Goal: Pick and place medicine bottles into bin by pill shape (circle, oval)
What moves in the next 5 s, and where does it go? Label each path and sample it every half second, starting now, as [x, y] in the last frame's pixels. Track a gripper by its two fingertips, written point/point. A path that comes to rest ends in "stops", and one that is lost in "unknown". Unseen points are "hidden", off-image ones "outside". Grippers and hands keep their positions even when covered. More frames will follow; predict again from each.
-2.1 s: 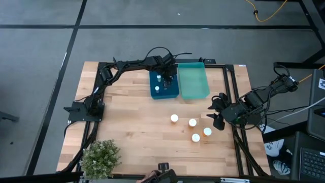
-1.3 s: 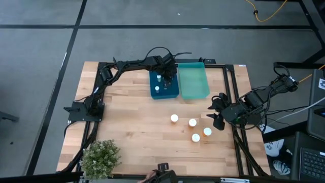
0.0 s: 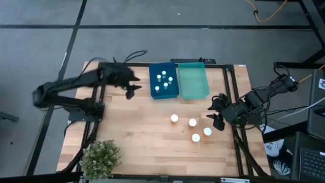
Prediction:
amber bottle with white cap: [207, 132] [207, 132] [207, 132] [207, 132] [207, 132] [207, 132] [207, 132] [207, 130] [210, 121] [209, 93] [198, 80]
robot's left gripper: [140, 80]/[142, 86] [133, 85]/[136, 90] [133, 87]/[135, 92] stops
robot's right gripper: [207, 116]/[208, 110] [207, 116]/[209, 110] [202, 118]/[202, 111] [211, 130]/[212, 122] [219, 135]/[220, 126] [211, 137]/[212, 129] [206, 136]/[206, 127] [206, 135]/[207, 128] [210, 127]/[213, 120] [206, 91]/[212, 86] [198, 79]/[203, 75]

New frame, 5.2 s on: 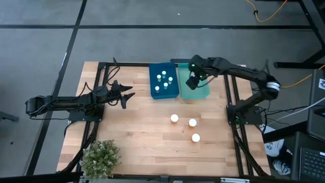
robot's right gripper: [192, 81]/[196, 77] [185, 78]/[190, 74] [186, 77]/[192, 73] [192, 74]/[199, 70] [206, 91]/[213, 85] [202, 116]/[207, 111] [198, 132]/[201, 125] [206, 144]/[206, 135] [207, 145]/[207, 135] [206, 136]/[207, 127] [205, 138]/[206, 126]

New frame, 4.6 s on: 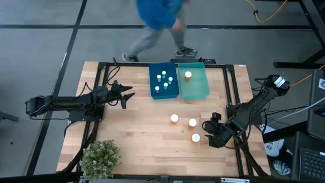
amber bottle with white cap: [196, 138] [196, 138] [196, 138] [196, 138] [196, 138] [195, 138] [195, 131] [199, 105] [199, 82] [197, 80] [196, 79]
robot's right gripper: [205, 135]/[207, 126] [205, 140]/[207, 128] [202, 142]/[203, 130] [195, 143]/[196, 131] [194, 142]/[194, 133] [194, 142]/[194, 135] [194, 137]/[194, 129] [201, 97]/[203, 90] [198, 85]/[201, 79] [195, 82]/[199, 78] [193, 81]/[197, 77]

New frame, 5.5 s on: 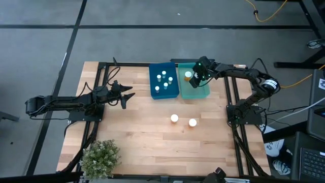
amber bottle with white cap: [192, 123] [192, 123] [192, 123] [192, 123] [192, 123] [192, 123] [192, 123] [192, 118] [192, 110] [194, 100] [195, 91]
robot's right gripper: [193, 80]/[197, 76] [192, 72]/[198, 67] [200, 91]/[204, 85] [201, 119]/[205, 113] [198, 119]/[200, 110] [200, 125]/[202, 117] [191, 128]/[192, 119] [190, 126]/[192, 119] [191, 105]/[195, 100] [193, 89]/[198, 85] [193, 89]/[198, 85]

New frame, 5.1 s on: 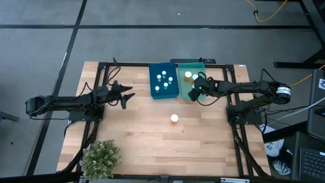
amber bottle with white cap: [174, 119] [174, 119] [174, 119] [174, 119] [174, 119] [183, 104] [189, 92] hidden hidden [186, 86] [186, 86]
robot's right gripper: [193, 89]/[198, 85] [186, 88]/[193, 83] [179, 115]/[182, 104] [180, 124]/[182, 114] [171, 124]/[173, 113] [174, 117]/[176, 112] [188, 84]/[192, 79] [182, 85]/[187, 81] [183, 85]/[189, 81] [185, 86]/[190, 80] [191, 108]/[192, 100]

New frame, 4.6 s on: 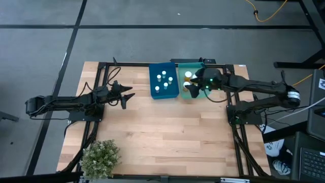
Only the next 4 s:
robot's right gripper: [185, 86]/[190, 81] [193, 112]/[192, 104] [197, 112]/[195, 103] stops

